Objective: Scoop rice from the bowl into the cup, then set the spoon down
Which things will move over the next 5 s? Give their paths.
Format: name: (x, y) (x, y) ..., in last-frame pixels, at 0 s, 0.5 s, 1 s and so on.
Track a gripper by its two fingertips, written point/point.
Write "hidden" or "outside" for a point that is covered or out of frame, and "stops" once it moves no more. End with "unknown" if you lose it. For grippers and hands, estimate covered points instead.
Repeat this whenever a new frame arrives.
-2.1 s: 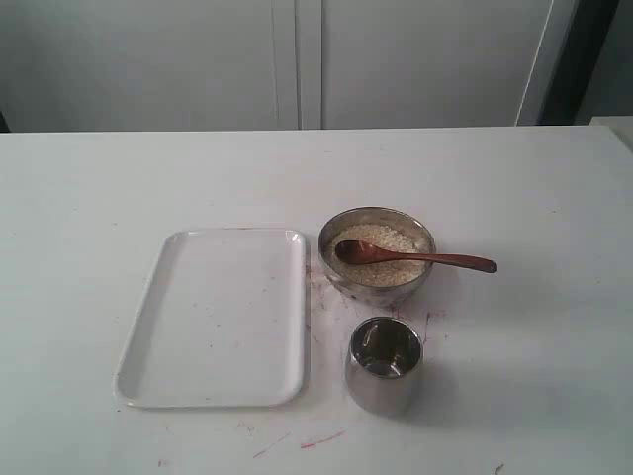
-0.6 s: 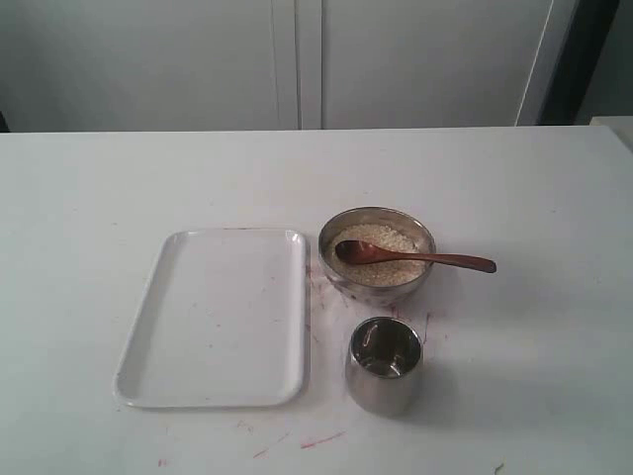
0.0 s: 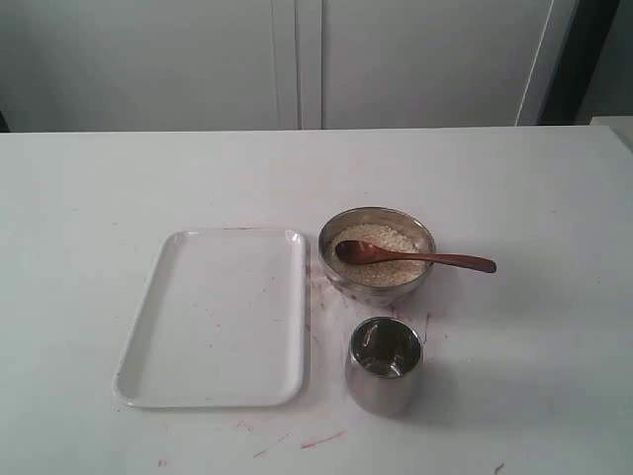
robot's right gripper: outside outside outside outside outside outside outside outside outside outside (448, 174)/(448, 174)

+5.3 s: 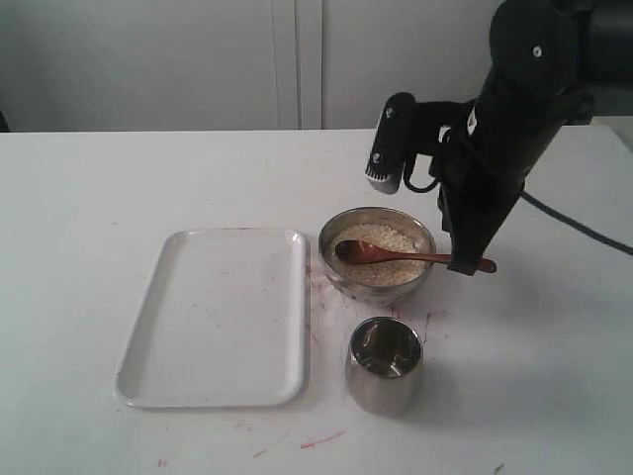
brown wooden spoon: (413, 257) (413, 257) (413, 257) (413, 257) (413, 257) (413, 257) (411, 262) (420, 252) (438, 217) (446, 187) hidden
robot's right gripper: (453, 227)/(453, 227) (445, 236)/(445, 235) (445, 264)/(449, 226) (449, 275)/(450, 237) (454, 287)/(453, 249) (460, 289)/(458, 252) (457, 277)/(456, 261) (457, 276)/(457, 262) (491, 230)/(491, 214) (509, 182)/(509, 164) (518, 188)/(516, 170)

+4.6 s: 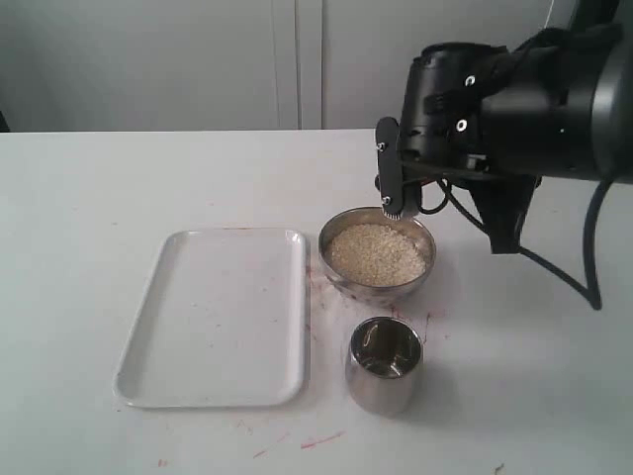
brown wooden spoon: (447, 181) hidden hidden (423, 242) (420, 246) (418, 247) (419, 244) (421, 241) (427, 241) (437, 244) (447, 247)
robot's right gripper: (519, 173)/(518, 154) (515, 193)/(512, 175) (490, 216)/(486, 200) (477, 229)/(472, 213) (465, 240)/(461, 223) (455, 255)/(452, 239) (453, 257)/(451, 241) (461, 256)/(460, 239) (468, 248)/(469, 232) (477, 251)/(478, 234) (510, 265)/(512, 247)

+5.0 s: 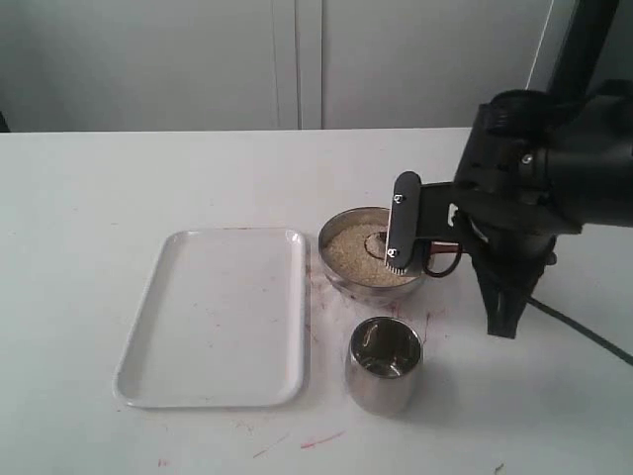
brown wooden spoon: (447, 247) (475, 270) (488, 292) (489, 302) (482, 301) (474, 298) (465, 294) (458, 287) (457, 283) hidden hidden
robot's right gripper: (510, 265)/(512, 247) (555, 277)/(556, 256) (558, 305)/(554, 283) (565, 302)/(558, 281) (552, 287)/(541, 266) (541, 264)/(530, 244) (526, 255)/(513, 237) (506, 259)/(491, 242) (503, 251)/(488, 234) (503, 253)/(489, 235) (505, 266)/(491, 248)

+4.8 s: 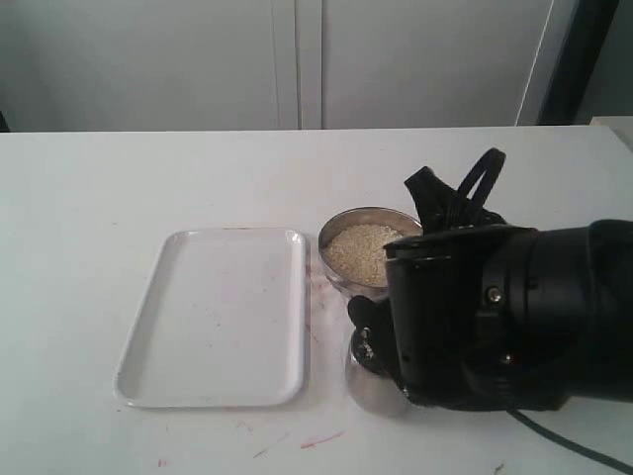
brown wooden spoon: hidden hidden (457, 290) hidden (457, 300) (465, 289) (469, 276) (473, 263) (477, 250) stops
robot's right gripper: (505, 269)/(492, 251) (505, 265)/(491, 247) (504, 264)/(491, 246) (504, 267)/(492, 248) (518, 279)/(507, 259) (528, 261)/(517, 241) (535, 239)/(523, 220) (541, 221)/(528, 201) (541, 226)/(529, 206) stops

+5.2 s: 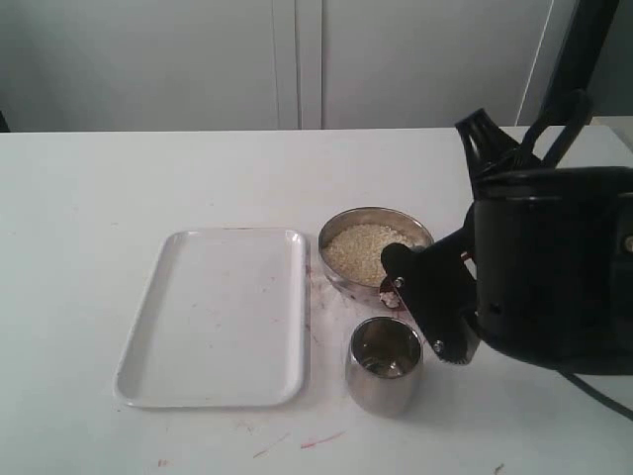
brown wooden spoon: (477, 251) (491, 234) (486, 234) (475, 232) hidden hidden (412, 277) (334, 273) (296, 256) (272, 241) (252, 226)
robot's right gripper: (541, 229)/(529, 209) (544, 196)/(525, 181) (541, 192)/(523, 177) (513, 190)/(495, 176) (486, 192)/(467, 181) (484, 190)/(464, 179) (460, 209)/(443, 195) (386, 242)/(378, 222) (358, 258)/(361, 237) (337, 261)/(340, 240) (322, 267)/(327, 247)

